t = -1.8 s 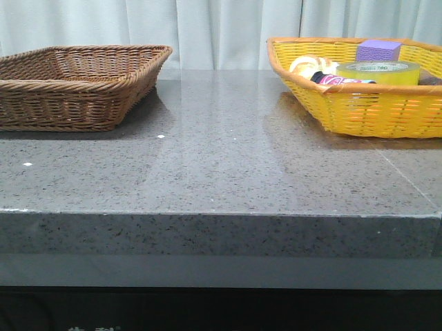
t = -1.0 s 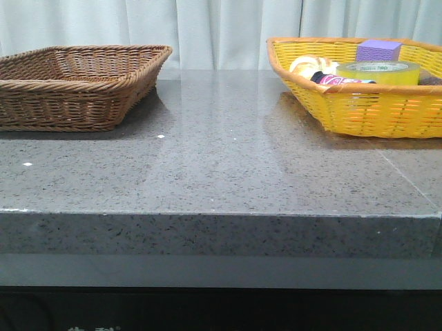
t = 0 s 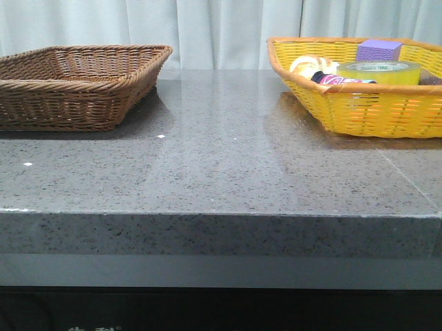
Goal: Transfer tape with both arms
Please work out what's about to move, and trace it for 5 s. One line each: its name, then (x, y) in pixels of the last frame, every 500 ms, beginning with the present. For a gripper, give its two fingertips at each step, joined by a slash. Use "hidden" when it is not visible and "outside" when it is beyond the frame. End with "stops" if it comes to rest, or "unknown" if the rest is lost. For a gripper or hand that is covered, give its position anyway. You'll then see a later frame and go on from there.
yellow tape roll: (379, 85) (379, 85) (379, 85) (379, 85) (379, 85) (379, 85) (380, 73) (361, 32) (259, 2) (210, 72) (208, 108)
robot's right gripper: outside outside outside outside (440, 7)/outside (401, 55)/(433, 58) (393, 84)/(409, 85) (405, 16)/(420, 17) outside (218, 66)/(232, 63) (219, 92)/(241, 85)

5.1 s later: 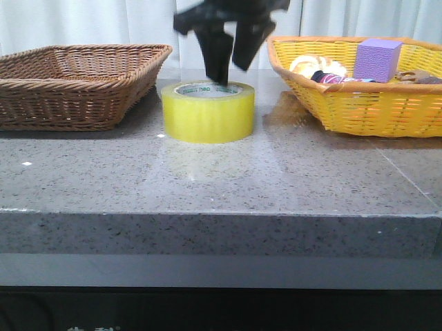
yellow tape roll: (208, 112) (208, 112) (208, 112) (208, 112) (208, 112) (208, 112) (208, 112) (208, 112) (208, 112) (206, 51) (144, 5)
robot's left gripper: outside outside outside outside outside (160, 12)/(174, 26) (208, 87)/(220, 102) (212, 122)/(223, 139) (216, 130)/(222, 138) (220, 64)/(226, 70) outside/(180, 2)
robot's right gripper: (217, 73)/(241, 66) outside outside outside stops

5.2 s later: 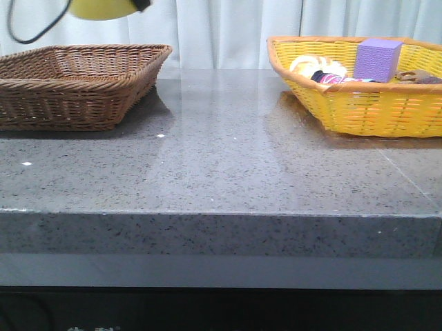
yellow tape roll: (102, 1) (54, 53) (60, 63) (67, 74) (69, 79) stops
robot's left gripper: outside/(135, 4) (79, 57)/(92, 60) (81, 71)/(108, 75) outside outside outside outside outside stops

